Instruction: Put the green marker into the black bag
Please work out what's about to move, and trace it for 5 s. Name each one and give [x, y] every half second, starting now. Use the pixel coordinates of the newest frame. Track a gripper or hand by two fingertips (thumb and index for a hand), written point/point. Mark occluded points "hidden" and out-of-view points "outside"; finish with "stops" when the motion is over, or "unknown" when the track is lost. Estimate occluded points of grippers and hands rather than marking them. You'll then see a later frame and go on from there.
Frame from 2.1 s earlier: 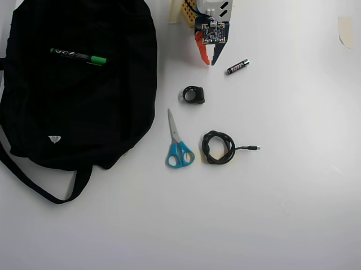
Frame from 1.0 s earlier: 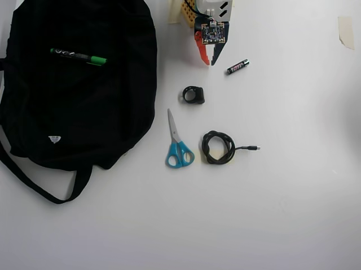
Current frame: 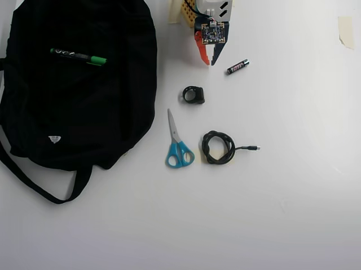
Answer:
green marker: [78, 56] [78, 56] [78, 56] [78, 56] [78, 56] [78, 56] [78, 56] [78, 56] [82, 54] [88, 52] hidden

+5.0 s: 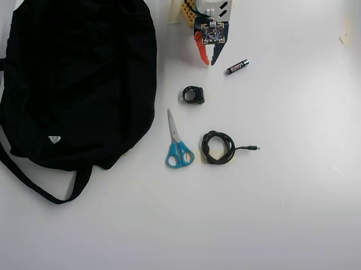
green marker: hidden hidden hidden [360, 47] [357, 48] [335, 64] [268, 97] [247, 95] [240, 100] stops
human hand: outside outside outside outside outside [338, 66]/[332, 77] [280, 98]/[273, 105] [258, 91]/[248, 89] [245, 94]/[232, 97] [288, 61]/[269, 66] outside

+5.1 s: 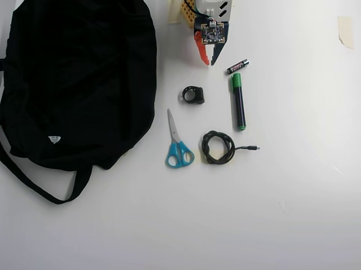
gripper: [217, 67]/[217, 67] [217, 67]/[217, 67] [217, 67]/[217, 67] [217, 67]/[217, 67] [216, 69]/[216, 69] [224, 89]/[224, 89] [232, 117]/[232, 117] [231, 141]/[231, 141] [228, 148]/[228, 148] [219, 144]/[219, 144] [227, 116]/[224, 117]

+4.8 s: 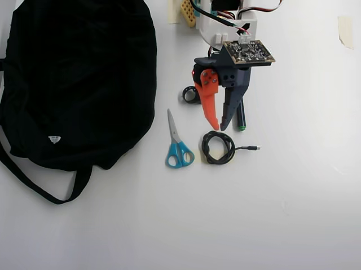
gripper: [227, 128]/[227, 128] [224, 103]/[217, 106] [225, 87]/[218, 91] [241, 83]/[235, 88] [264, 75]/[258, 80] [259, 67]/[254, 72] [253, 78]/[248, 83] [250, 77]/[244, 81] [251, 76]/[246, 81] [253, 79]/[248, 84] [256, 88]/[244, 99]

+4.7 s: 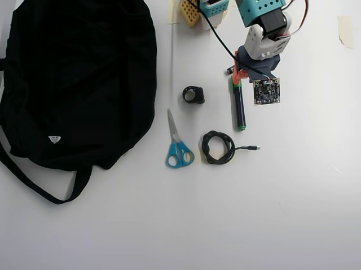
green marker: [239, 102] [239, 102] [239, 102] [239, 102] [241, 102] [244, 102] [247, 101] [253, 97] [258, 91] [213, 83] [116, 65]
gripper: [256, 85]/[251, 90] [256, 93]/[244, 104] [260, 95]/[248, 107] [258, 99]/[247, 111] [258, 102]/[247, 114] [257, 101]/[254, 103] [259, 102]/[256, 104] [266, 99]/[263, 102] [268, 92]/[265, 94] [229, 91]/[225, 93] [132, 79]/[128, 79]

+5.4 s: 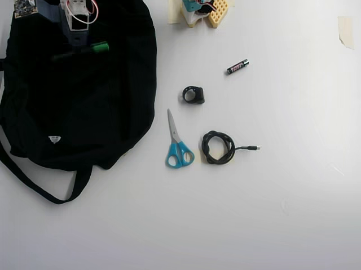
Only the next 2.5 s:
gripper: [90, 77]/[84, 74] [181, 91]/[181, 91] [212, 71]/[212, 71] [215, 69]/[215, 69] [215, 66]/[215, 66] [215, 66]/[215, 66]

